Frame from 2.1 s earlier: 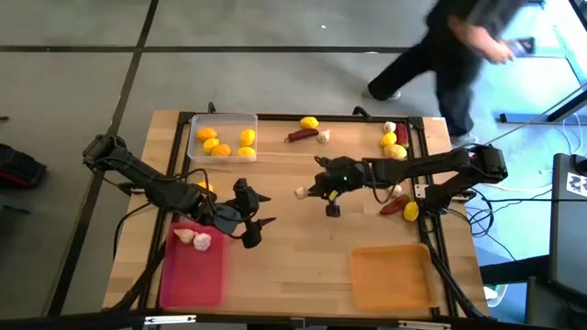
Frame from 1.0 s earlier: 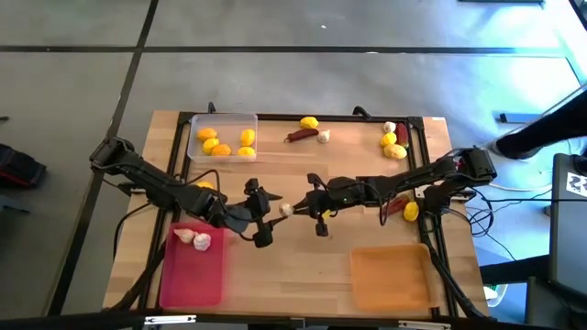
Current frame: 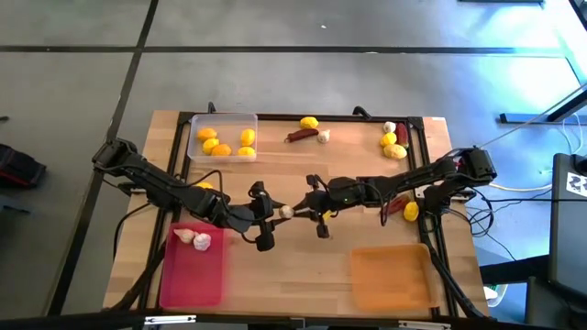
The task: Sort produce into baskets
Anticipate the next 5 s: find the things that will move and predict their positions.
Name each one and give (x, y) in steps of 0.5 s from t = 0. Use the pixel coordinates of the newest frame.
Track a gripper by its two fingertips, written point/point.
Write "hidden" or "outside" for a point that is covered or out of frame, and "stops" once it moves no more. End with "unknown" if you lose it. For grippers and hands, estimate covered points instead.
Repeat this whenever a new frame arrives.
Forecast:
pinkish garlic bulb: (286, 212) (266, 223) (238, 241) (217, 248) (214, 248) hidden hidden hidden hidden hidden hidden
robot's left gripper: (288, 207)/(290, 217) (275, 211)/(276, 221) (237, 243)/(238, 252) (213, 247)/(216, 255) (211, 246)/(215, 254) (213, 243)/(217, 251) (212, 239)/(217, 247) (211, 236)/(219, 250) (213, 233)/(220, 248) (231, 211)/(239, 226) (254, 208)/(260, 225)
robot's right gripper: (290, 215)/(290, 212) (291, 218)/(289, 208) (291, 217)/(290, 208) (291, 218)/(290, 208) (291, 218)/(290, 208) (291, 218)/(290, 208) (290, 218)/(289, 209) (290, 218)/(289, 209) (290, 217)/(289, 208) (290, 215)/(289, 206) (304, 181)/(306, 172)

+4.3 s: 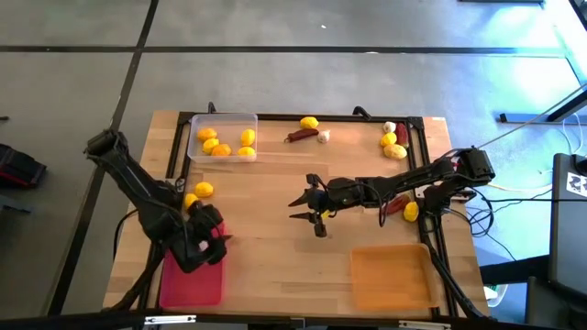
pinkish garlic bulb: (324, 137) hidden hidden hidden hidden hidden hidden hidden hidden (298, 165) (292, 186)
robot's left gripper: (224, 221)/(231, 236) (244, 207)/(252, 222) (261, 200)/(265, 218) (266, 204)/(266, 221) (266, 199)/(266, 215) (268, 199)/(267, 215) (268, 199)/(267, 215) (267, 199)/(268, 215) (268, 199)/(270, 214) (277, 191)/(280, 206) (276, 183)/(280, 193)
robot's right gripper: (290, 216)/(289, 207) (295, 198)/(296, 189) (313, 160)/(317, 152) (316, 148)/(324, 140) (317, 139)/(328, 131) (320, 136)/(331, 129) (321, 136)/(330, 131) (322, 138)/(326, 135) (307, 149)/(310, 144) (295, 174)/(297, 167) (289, 191)/(290, 184)

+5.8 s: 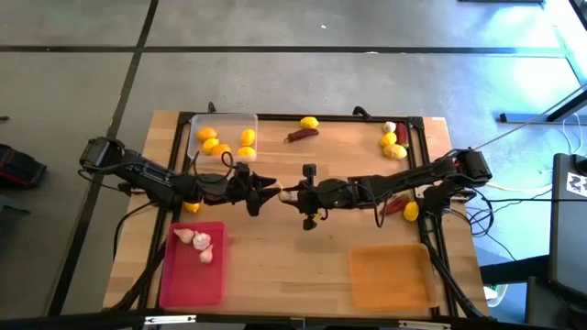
pinkish garlic bulb: (286, 194) (285, 194) (285, 196) (282, 213) (265, 244) (234, 255) (214, 240) stops
robot's left gripper: (277, 181)/(281, 189) (279, 184)/(280, 187) (280, 186)/(280, 186) (280, 206)/(280, 207) (266, 238)/(266, 239) (232, 250)/(232, 251) (213, 234)/(214, 234) (214, 232)/(215, 234) (212, 229)/(218, 243) (211, 198)/(219, 213) (208, 181)/(217, 196)
robot's right gripper: (283, 200)/(283, 193) (283, 200)/(283, 192) (285, 205)/(286, 188) (310, 209)/(310, 193) (311, 209)/(312, 193) (311, 209)/(311, 193) (310, 209)/(311, 193) (308, 212)/(309, 196) (308, 212)/(309, 196) (308, 212)/(309, 196) (306, 206)/(307, 190)

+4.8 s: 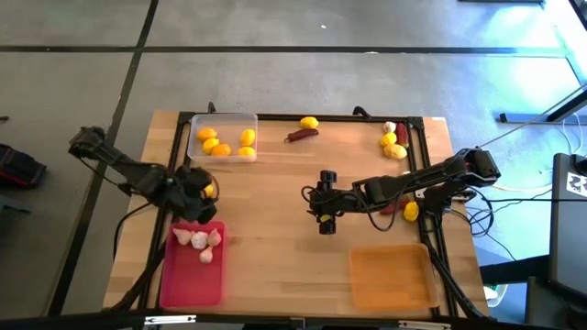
yellow lemon: (204, 190) (204, 190) (204, 190) (204, 190) (215, 175) (227, 160) (238, 144) hidden hidden (238, 136) (238, 136)
robot's left gripper: (208, 185)/(217, 200) (208, 178)/(216, 193) (205, 179)/(210, 194) (200, 183)/(204, 198) (202, 186)/(205, 196) (220, 170)/(225, 180) (233, 141)/(239, 150) (230, 138)/(238, 146) (228, 138)/(238, 149) (232, 142)/(242, 155) (213, 172)/(223, 186)

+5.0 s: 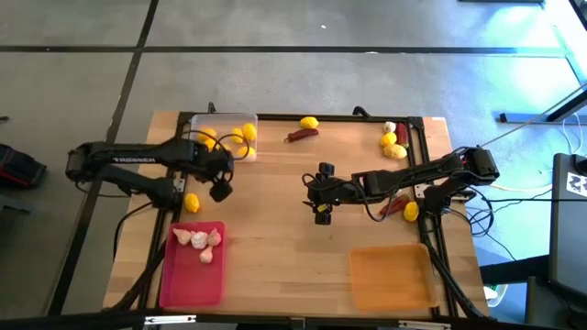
yellow lemon: (192, 203) (192, 203) (192, 203) (192, 203) (191, 203) (190, 200) (190, 199) hidden hidden (231, 157) (237, 146)
robot's left gripper: (213, 172)/(223, 186) (201, 185)/(212, 198) (194, 189)/(204, 203) (188, 193)/(196, 208) (187, 197)/(192, 213) (189, 192)/(193, 208) (190, 198)/(192, 208) (200, 191)/(202, 200) (214, 177)/(218, 186) (228, 155)/(234, 162) (230, 145)/(236, 152)

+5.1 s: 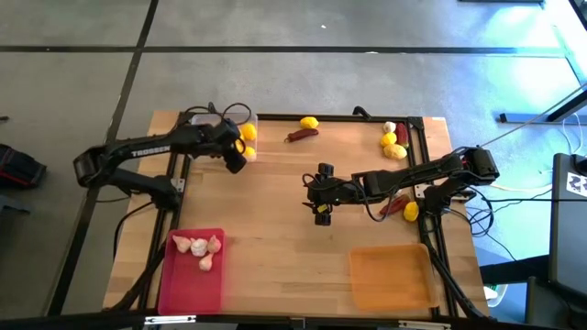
robot's left gripper: (230, 146)/(236, 153) (231, 145)/(238, 152) (230, 141)/(241, 151) (244, 139)/(253, 150) (252, 145)/(260, 158) stops
robot's right gripper: (303, 202)/(304, 187) (303, 202)/(305, 187) (302, 202)/(304, 186) (305, 193)/(308, 177) (340, 162)/(348, 149) (373, 150)/(383, 139) (381, 149)/(393, 139) (382, 154)/(395, 142) (385, 156)/(398, 143) (387, 157)/(397, 148) (386, 155)/(392, 148)

